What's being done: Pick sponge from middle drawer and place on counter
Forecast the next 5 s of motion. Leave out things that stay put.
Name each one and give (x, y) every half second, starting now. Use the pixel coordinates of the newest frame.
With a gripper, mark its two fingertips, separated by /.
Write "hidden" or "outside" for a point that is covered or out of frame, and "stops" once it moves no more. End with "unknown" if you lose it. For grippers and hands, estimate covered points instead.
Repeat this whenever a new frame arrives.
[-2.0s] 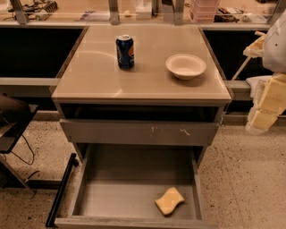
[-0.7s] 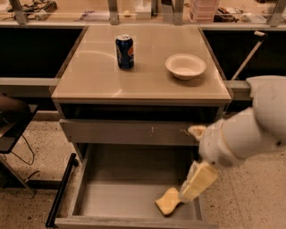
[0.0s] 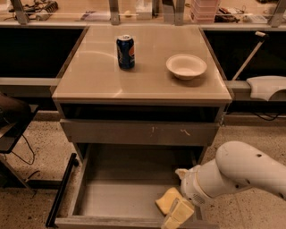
robot gripper with yellow fingers: (165, 227)/(176, 171) (166, 222)/(178, 168) (166, 215)/(181, 164) (165, 206)/(183, 159) (159, 205)/(181, 161) (152, 206)/(175, 166) (144, 208)/(170, 172) (147, 203)/(175, 170) (147, 204)/(176, 173) (147, 206)/(177, 178) (147, 209)/(177, 184)

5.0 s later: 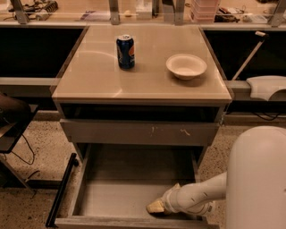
yellow sponge: (169, 201) (169, 202) (169, 203) (172, 196) (174, 177) (176, 168) (185, 178) (204, 189) (223, 201) (223, 190) (224, 160)
robot gripper with yellow fingers: (147, 209)/(177, 184) (150, 206)/(175, 185) (152, 202)/(172, 186) (158, 192)/(168, 187) (165, 167)/(171, 164) (171, 154)/(176, 151) (180, 161)/(185, 158) (198, 170)/(203, 167) (215, 179)/(221, 175) (215, 168)/(221, 164) (215, 136)/(221, 132)

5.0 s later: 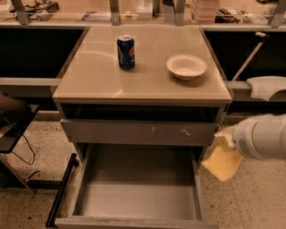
yellow sponge: (224, 160) (236, 127) (226, 114) (198, 75) (185, 48) (169, 48) (146, 44) (148, 53) (160, 64) stops
robot gripper with yellow fingers: (215, 136)/(221, 132) (224, 101)/(229, 97) (214, 90)/(220, 86) (186, 53)/(192, 49) (173, 25)/(179, 22) (158, 26)/(164, 22) (135, 25)/(140, 21) (137, 36)/(143, 32) (151, 47)/(156, 43) stops

